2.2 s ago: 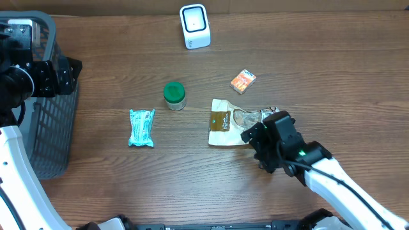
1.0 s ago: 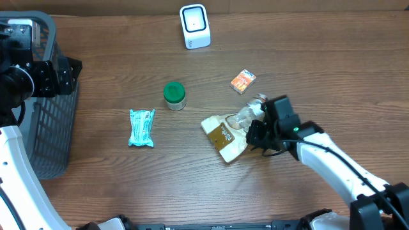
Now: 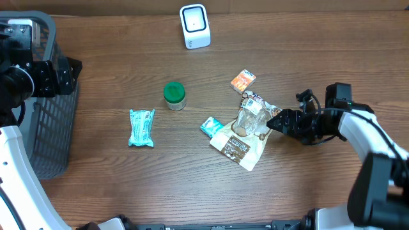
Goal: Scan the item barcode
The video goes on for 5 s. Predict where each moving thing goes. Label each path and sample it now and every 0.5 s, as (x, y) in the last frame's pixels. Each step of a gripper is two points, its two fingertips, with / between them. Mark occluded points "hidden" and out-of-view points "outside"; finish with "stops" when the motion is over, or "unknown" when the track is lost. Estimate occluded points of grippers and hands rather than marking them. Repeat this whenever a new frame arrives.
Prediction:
beige and brown snack pouch: (247, 130) (240, 130) (232, 130) (229, 136) (237, 136) (238, 131) (236, 125) (227, 126) (215, 129) (209, 128) (214, 123)
small teal tissue pack: (213, 128) (207, 127) (200, 126) (198, 129) (198, 130) (198, 130) (198, 130) (193, 131) (185, 133) (179, 134) (178, 134)
robot's right gripper: (268, 125)/(284, 131) (260, 128)/(270, 135) (241, 130)/(244, 133) (240, 135)/(240, 135) (246, 129)/(246, 129) (247, 125)/(247, 125) (247, 117)/(247, 117) (240, 121)/(245, 122) (221, 119)/(228, 120) (217, 124)/(217, 124) (223, 114)/(223, 114)

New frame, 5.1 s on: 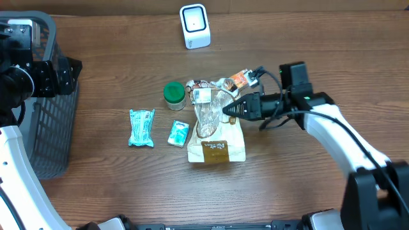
beige and brown snack pouch: (215, 121) (216, 120) (224, 101) (233, 72) hidden hidden (213, 24) (216, 24) (276, 35) (318, 84) (316, 110)
robot's right gripper: (224, 111)/(224, 111) (226, 108)/(226, 108) (231, 109)/(231, 109) (229, 36)/(229, 36) (223, 8)/(223, 8) (222, 20)/(222, 20) (211, 25)/(211, 25) (217, 23)/(217, 23) (287, 31)/(287, 31) (332, 78)/(332, 78) (331, 103)/(331, 103)

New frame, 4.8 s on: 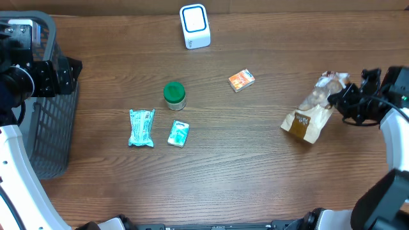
beige and brown snack pouch: (316, 107) (316, 115) (318, 119) stops
orange tissue pack: (242, 80) (242, 80) (242, 80) (242, 80) (242, 80) (239, 83) (231, 101) (228, 106) stops
robot's right gripper: (330, 99)/(330, 99) (331, 103)/(342, 116) (333, 87)/(354, 109) (253, 64)/(278, 70) (245, 59)/(259, 61) (239, 69)/(250, 70) (227, 94)/(239, 92) (236, 91)/(243, 91) (243, 113)/(243, 113) (238, 93)/(238, 93) (227, 89)/(227, 89)

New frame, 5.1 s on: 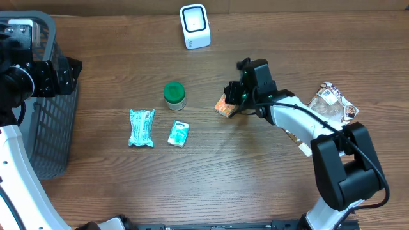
orange tissue pack: (226, 104) hidden hidden hidden (240, 100) (240, 100) (240, 100) (237, 101) (233, 99) (233, 73) (229, 59)
robot's right gripper: (226, 91)/(226, 91) (205, 106)/(206, 106) (206, 107)/(206, 107) (205, 109)/(210, 110) (231, 111)/(238, 112) (238, 90)/(253, 87) (246, 97)/(258, 97) (246, 103)/(249, 104) (237, 101)/(237, 102) (239, 72)/(239, 72) (240, 70)/(240, 70)

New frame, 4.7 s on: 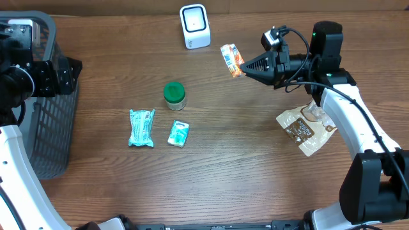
orange tissue pack: (233, 61) (226, 57) (220, 53) (215, 37) (210, 4) (201, 8) (200, 8) (197, 9) hidden (284, 61) (307, 92)
robot's right gripper: (240, 70)/(240, 70) (235, 71)/(235, 71) (209, 104)/(209, 104) (228, 33)/(228, 33) (213, 7)/(213, 7) (209, 17)/(209, 17) (209, 19)/(209, 19) (208, 21)/(208, 21) (208, 36)/(208, 36) (306, 77)/(306, 77) (313, 99)/(314, 100)

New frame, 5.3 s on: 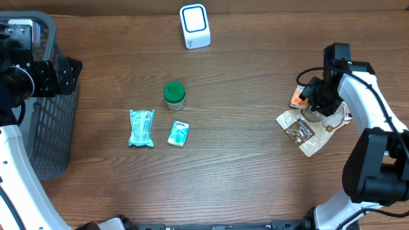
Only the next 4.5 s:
small teal tissue pack: (178, 134) (178, 134) (178, 134) hidden hidden (207, 106) (207, 106) (208, 110) (209, 113) (210, 115)
robot's right gripper: (305, 100)/(318, 109) (275, 86)/(289, 92) (189, 116)/(202, 115) (155, 134)/(167, 132) (188, 134)/(201, 134) (208, 118)/(220, 119) (202, 80)/(207, 79) (208, 96)/(216, 94) (225, 114)/(234, 113) (229, 99)/(239, 99)

